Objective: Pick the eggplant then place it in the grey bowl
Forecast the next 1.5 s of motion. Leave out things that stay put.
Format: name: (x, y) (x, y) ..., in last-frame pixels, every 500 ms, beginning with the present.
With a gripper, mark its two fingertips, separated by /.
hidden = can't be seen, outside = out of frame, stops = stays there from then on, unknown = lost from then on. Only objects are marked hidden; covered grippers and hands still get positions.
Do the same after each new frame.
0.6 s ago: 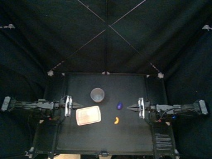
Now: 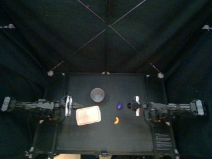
right gripper: (127, 106)/(127, 106) (122, 102)/(123, 112) (115, 104)/(117, 112) (115, 104)/(117, 112)

